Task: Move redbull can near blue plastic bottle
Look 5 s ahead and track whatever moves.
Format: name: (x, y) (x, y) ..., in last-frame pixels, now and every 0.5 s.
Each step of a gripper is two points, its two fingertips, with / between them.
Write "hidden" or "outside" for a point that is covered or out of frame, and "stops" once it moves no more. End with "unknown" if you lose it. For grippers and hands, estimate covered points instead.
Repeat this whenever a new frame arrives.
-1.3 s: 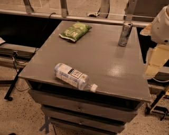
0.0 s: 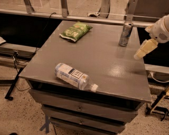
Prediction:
silver and blue Red Bull can: (125, 34) (125, 34) (125, 34) (125, 34) (126, 33) (128, 28) (129, 25) (121, 35) (110, 47) (99, 52) (93, 55)
robot gripper: (136, 57)/(146, 29) (129, 52)/(142, 30) (122, 46)/(136, 28) (118, 41)/(129, 27) (119, 36)/(126, 27) (123, 30)/(126, 24) (122, 26)/(126, 20) (116, 35)/(119, 29) (104, 48)/(107, 41) (93, 53)/(96, 45) (87, 56)/(90, 49)

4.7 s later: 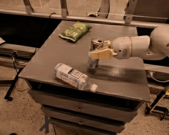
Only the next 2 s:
silver and blue Red Bull can: (95, 53) (92, 55) (88, 58) (85, 60) (82, 62)
robot gripper: (90, 54)/(92, 47) (86, 58)/(89, 50) (83, 61)/(85, 52) (81, 65)/(83, 52) (84, 72)/(84, 48)

